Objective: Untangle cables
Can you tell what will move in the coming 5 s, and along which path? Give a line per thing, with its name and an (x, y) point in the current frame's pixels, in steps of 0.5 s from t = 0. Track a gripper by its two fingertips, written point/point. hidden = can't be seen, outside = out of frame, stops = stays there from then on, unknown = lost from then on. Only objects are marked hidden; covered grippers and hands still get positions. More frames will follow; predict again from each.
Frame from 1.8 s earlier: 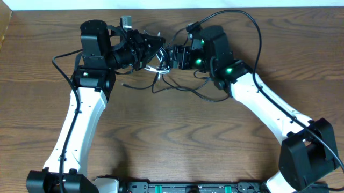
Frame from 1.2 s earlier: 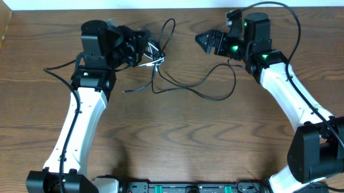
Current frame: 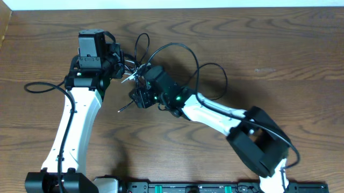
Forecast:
white cable: (132, 71) (131, 69) (128, 67) (119, 65) (116, 67) (130, 72) (133, 73) stops
long black cable: (182, 72) (182, 71) (183, 72) (178, 74) (168, 78) (175, 78) (177, 78) (178, 79) (181, 79) (184, 75) (193, 75)
short black cable: (129, 82) (131, 74) (128, 70) (123, 75) (119, 84) (126, 88) (128, 89) (128, 91) (129, 93) (131, 93) (133, 93)
robot's left gripper: (121, 53)/(121, 52) (112, 55)/(112, 54) (107, 56)/(107, 54) (85, 55)/(85, 54) (99, 52)/(99, 52) (113, 62)/(113, 61) (117, 62)/(117, 61) (117, 65)/(117, 64) (118, 66)/(118, 65) (113, 69)/(113, 68) (112, 69)/(112, 68)
robot's right gripper: (132, 95)/(143, 90) (156, 95)/(156, 95) (212, 66)/(212, 66) (274, 57)/(274, 57) (209, 59)/(223, 57) (153, 84)/(165, 74) (145, 88)/(156, 79) (145, 90)/(153, 83) (143, 94)/(143, 94) (170, 67)/(170, 67) (229, 39)/(229, 39)

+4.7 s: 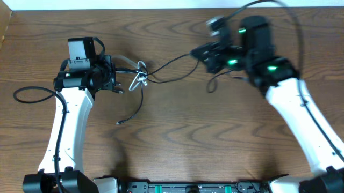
white cable: (138, 75) (132, 75) (129, 78) (129, 80) (130, 80) (129, 80) (128, 79) (126, 77) (128, 72) (148, 60) (158, 59)
long black cable: (185, 72) (199, 76) (193, 89) (191, 92) (191, 92) (191, 92) (195, 91) (201, 87) (207, 83) (210, 81) (211, 80)
short black cable: (132, 92) (134, 94) (130, 96) (128, 98) (128, 98) (128, 98) (128, 96) (126, 92) (126, 85) (137, 71) (143, 64)
robot's left gripper: (112, 69)/(112, 68) (112, 69)/(112, 68) (111, 70)/(111, 69) (112, 72)/(112, 71) (112, 73)/(112, 72) (112, 73)/(112, 72) (112, 74)/(112, 73) (108, 75)/(108, 74) (115, 53)/(115, 52) (140, 40)/(141, 39) (148, 54)/(148, 54)
robot's right gripper: (195, 51)/(195, 51) (247, 42)/(247, 42) (260, 48)/(262, 49) (177, 64)/(188, 59) (141, 92)/(152, 85) (133, 102)/(141, 97) (139, 101)/(139, 101) (175, 63)/(175, 63) (211, 54)/(215, 54) (203, 51)/(220, 48) (187, 60)/(201, 55)

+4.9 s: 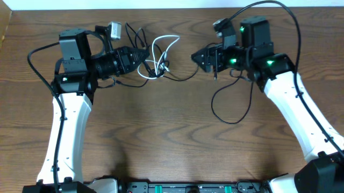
white cable: (158, 59) (158, 61) (157, 65) (156, 66) (155, 72) (154, 74) (151, 75) (148, 76) (147, 74) (154, 70) (152, 73)
short black cable: (143, 63) (142, 65) (142, 68) (142, 69) (141, 74) (139, 78) (138, 80) (134, 82) (135, 83) (141, 81) (139, 83)
robot's left gripper: (147, 53)/(148, 53) (148, 54)/(148, 54) (148, 58)/(148, 58) (148, 59)/(149, 59) (149, 65)/(149, 64) (146, 66)/(147, 66) (145, 66)/(145, 66) (145, 68)/(145, 67) stops
robot's right gripper: (191, 58)/(206, 53) (176, 67)/(189, 60) (166, 71)/(178, 66) (162, 70)/(173, 67) (159, 69)/(169, 68) (155, 69)/(162, 68) (152, 77)/(158, 76) (149, 80)/(155, 79) (150, 76)/(150, 76) (173, 63)/(173, 63) (184, 55)/(188, 54)

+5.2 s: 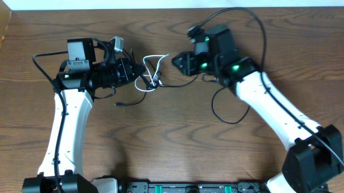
white cable: (151, 73) (154, 77) (157, 78) (162, 68) (156, 75) (165, 63) (169, 60) (171, 59) (170, 61) (169, 65) (169, 68)
short black cable: (138, 83) (141, 85) (144, 84) (153, 67) (149, 81) (155, 65) (157, 64) (159, 66) (159, 69) (158, 74) (159, 77)
robot's left gripper: (144, 69)/(144, 69) (156, 72)/(156, 72) (152, 72)/(153, 72) (146, 73)/(146, 73) (150, 68)/(151, 68) (163, 56)/(163, 56) (169, 51)/(170, 51) (172, 52)/(172, 51) (171, 51)/(172, 51) (168, 57)/(169, 56) (167, 57)/(168, 57)
robot's right gripper: (172, 61)/(180, 60) (157, 73)/(164, 72) (163, 72)/(163, 72) (205, 46)/(205, 46) (213, 45)/(214, 45) (185, 59)/(191, 58) (176, 60)/(185, 60) (177, 60)/(182, 60) (175, 61)/(178, 62) (175, 63)/(176, 63) (178, 67)/(178, 67)

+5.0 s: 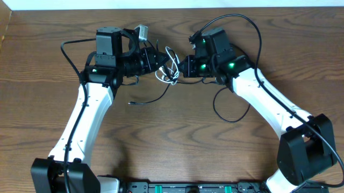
white cable: (169, 69) (178, 66) (174, 65) (178, 65) (177, 65) (176, 67) (193, 67) (192, 71) (187, 74) (188, 73) (182, 73)
long black cable: (217, 80) (219, 80) (220, 79) (221, 79) (221, 79) (221, 79) (223, 79) stops
short black cable: (159, 78) (163, 74) (162, 76) (165, 74) (166, 74) (167, 76) (168, 73) (167, 74) (166, 77) (168, 81) (180, 88)
robot's right gripper: (179, 67)/(179, 67) (221, 66)/(221, 66) (226, 61)/(230, 62) (190, 67)/(201, 64) (177, 69)/(187, 70) (184, 68)/(184, 68) (221, 56)/(221, 56) (243, 53)/(243, 53) (244, 52)/(252, 56) (204, 64)/(215, 63) (192, 71)/(201, 66)

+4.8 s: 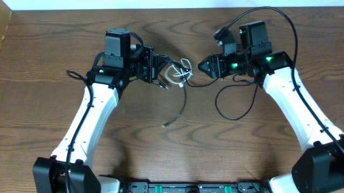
white cable: (179, 73) (186, 73) (182, 73) (181, 73) (178, 73) (174, 75) (170, 76) (180, 76) (179, 78) (178, 78) (181, 81)
short black cable: (177, 88) (184, 88) (183, 88) (182, 87) (179, 87) (176, 88) (173, 89) (181, 91) stops
robot's left gripper: (168, 58)/(169, 57) (171, 59)/(171, 58) (171, 59)/(171, 58) (171, 59)/(171, 58) (171, 59)/(171, 58) (154, 73)/(154, 72) (157, 69)/(157, 68) (170, 66)/(170, 65) (170, 67)/(170, 65) (170, 66)/(170, 65) (158, 72)/(158, 71)
robot's right gripper: (198, 67)/(208, 64) (193, 71)/(201, 65) (195, 73)/(202, 67) (193, 70)/(196, 66) (192, 72)/(192, 72) (203, 65)/(203, 65) (200, 68)/(207, 61) (193, 77)/(200, 67) (192, 79)/(196, 69) (190, 72)/(190, 72) (202, 71)/(202, 71)

